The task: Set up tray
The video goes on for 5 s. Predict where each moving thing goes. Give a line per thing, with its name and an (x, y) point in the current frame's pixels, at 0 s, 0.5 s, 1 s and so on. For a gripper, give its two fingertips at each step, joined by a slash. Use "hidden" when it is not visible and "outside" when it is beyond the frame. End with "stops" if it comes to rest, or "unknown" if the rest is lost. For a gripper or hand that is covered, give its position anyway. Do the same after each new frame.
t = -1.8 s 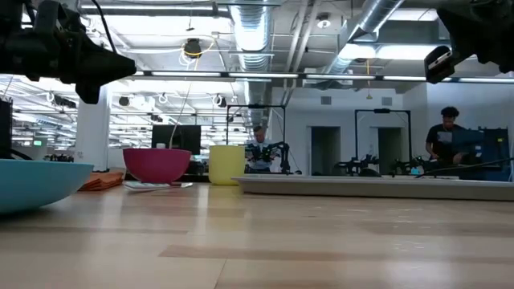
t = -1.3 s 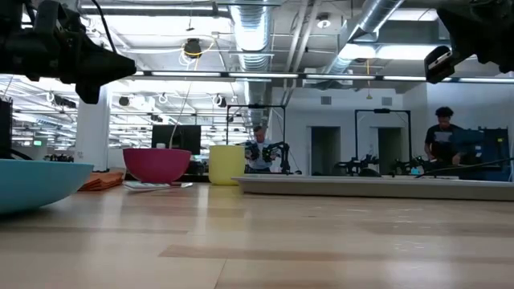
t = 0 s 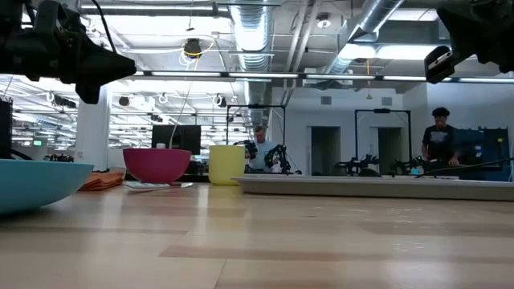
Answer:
robot's left gripper: (135, 71)/(134, 67) (135, 71)/(134, 67) (135, 70)/(134, 66) (136, 70)/(135, 66) (136, 73)/(136, 69) (136, 74)/(136, 70) (136, 74)/(136, 70) (136, 74)/(136, 70) (136, 76)/(136, 72) (135, 78)/(136, 74) (132, 51)/(133, 47)
robot's right gripper: (438, 12)/(438, 12) (438, 12)/(438, 12) (438, 12)/(438, 12) (438, 12)/(438, 12) (437, 20)/(437, 20) (404, 30)/(404, 30) (408, 20)/(408, 20) (412, 11)/(412, 11) (410, 12)/(410, 12) (409, 13)/(404, 23) (370, 2)/(369, 11)

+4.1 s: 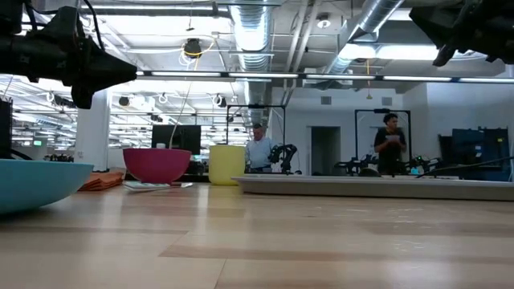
robot's left gripper: (136, 77)/(136, 72) (135, 79)/(136, 75) (130, 39)/(131, 35) (123, 15)/(124, 10) (128, 31)/(130, 27) (128, 36)/(130, 31) (128, 40)/(130, 36) stops
robot's right gripper: (410, 13)/(409, 14) (406, 15)/(402, 26) (347, 11)/(348, 19) (260, 61)/(265, 64) (221, 120)/(226, 119) (218, 135)/(223, 133) (219, 137)/(224, 136) (219, 143)/(225, 141) (221, 143)/(226, 141) (223, 146)/(228, 143) (217, 155)/(219, 150)

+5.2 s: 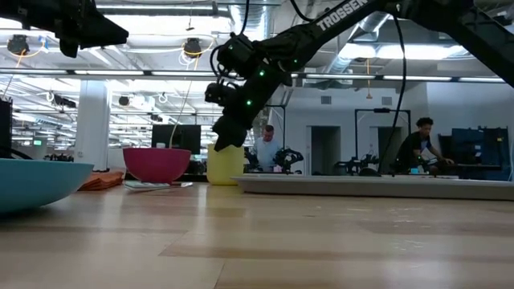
yellow mug: (226, 165) (231, 144) (279, 114) (331, 111) (374, 124) (404, 148) (412, 162) (416, 167) stops
robot's left gripper: (127, 40)/(129, 36) (127, 41)/(129, 36) (127, 41)/(129, 36) (125, 53)/(127, 49) (124, 59)/(126, 54) (122, 60)/(125, 56) (121, 62)/(124, 58) (121, 62)/(124, 58) (121, 62)/(124, 58) (121, 62)/(124, 58) (119, 66)/(123, 63)
robot's right gripper: (216, 149)/(218, 146) (219, 146)/(219, 145) (260, 95)/(260, 95) (315, 97)/(315, 97) (357, 110)/(357, 110) (394, 138)/(394, 138) (397, 154)/(397, 153) (400, 156)/(403, 155) (407, 158)/(412, 155) (388, 127)/(393, 126) (368, 115)/(370, 115)

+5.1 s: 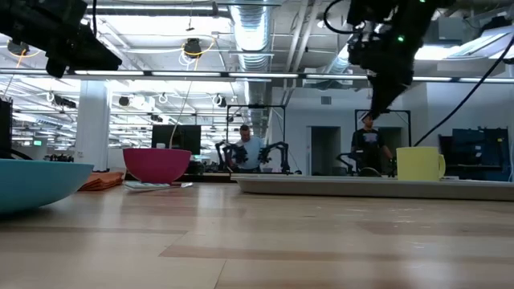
yellow mug: (418, 167) (418, 167) (418, 167) (413, 167) (407, 167) (403, 167) stops
gray tray: (377, 186) (377, 186) (377, 186) (373, 188) (368, 189) (364, 191) (364, 191) (364, 191) (357, 192) (349, 192) (344, 193)
robot's right gripper: (373, 119)/(374, 119) (374, 164)/(375, 164) (346, 164)/(346, 164) (328, 192)/(328, 192) (326, 194)/(326, 194) (320, 188)/(320, 188) (340, 176)/(340, 176) (423, 181)/(423, 181) (425, 200)/(425, 200) (418, 198)/(418, 198) (390, 164)/(390, 164)

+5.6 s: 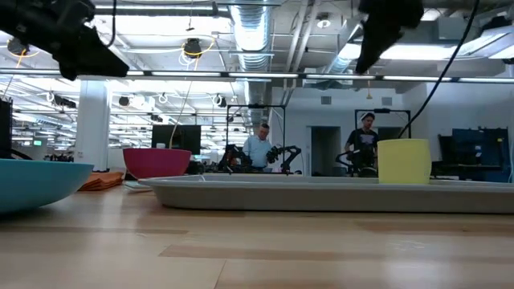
teal plate: (20, 185) (20, 185) (20, 185) (20, 185) (20, 185) (20, 185) (28, 185) (127, 83) (320, 140) (309, 155) (297, 170)
robot's left gripper: (128, 74)/(130, 71) (148, 34)/(150, 31) (165, 39)/(161, 32) (112, 122)/(95, 118) (100, 155)/(81, 153) (98, 177)/(77, 177) (73, 181)/(71, 181) (241, 54)/(241, 54) (287, 130)/(287, 130) (273, 155)/(273, 156) (269, 153)/(270, 156)
robot's right gripper: (359, 74)/(359, 74) (396, 19)/(396, 19) (402, 24)/(402, 24) (377, 35)/(378, 36) (358, 22)/(359, 25) (356, 28)/(357, 30) (356, 31)/(357, 33) (356, 30)/(357, 33) (363, 37)/(365, 38) (366, 38)/(367, 40) (367, 40)/(368, 42)

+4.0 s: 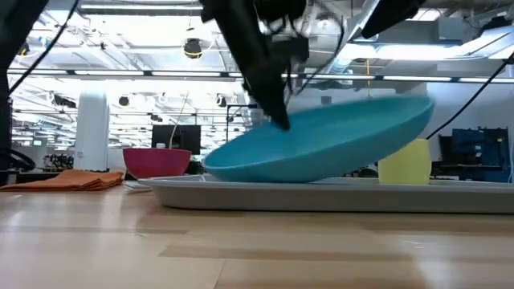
teal plate: (320, 140) (309, 155) (297, 170) (291, 179) stops
pink bowl: (157, 165) (157, 165) (157, 165) (157, 165) (157, 165) (157, 165) (159, 163) (161, 161) (164, 159) (209, 118) (253, 106)
robot's left gripper: (287, 130)/(287, 130) (273, 155)/(273, 156) (269, 153)/(270, 156) (247, 63)/(247, 63) (206, 22)/(206, 22) (158, 85)/(159, 87) (173, 135)/(175, 137) (178, 156)/(180, 159) (174, 159)/(175, 159) (220, 109)/(220, 109) (251, 100)/(251, 100)
robot's right gripper: (363, 37)/(365, 38) (366, 38)/(367, 40) (367, 40)/(368, 42) (379, 57)/(379, 58) (410, 55)/(410, 57) (392, 77)/(392, 80) (381, 73)/(382, 77) stops

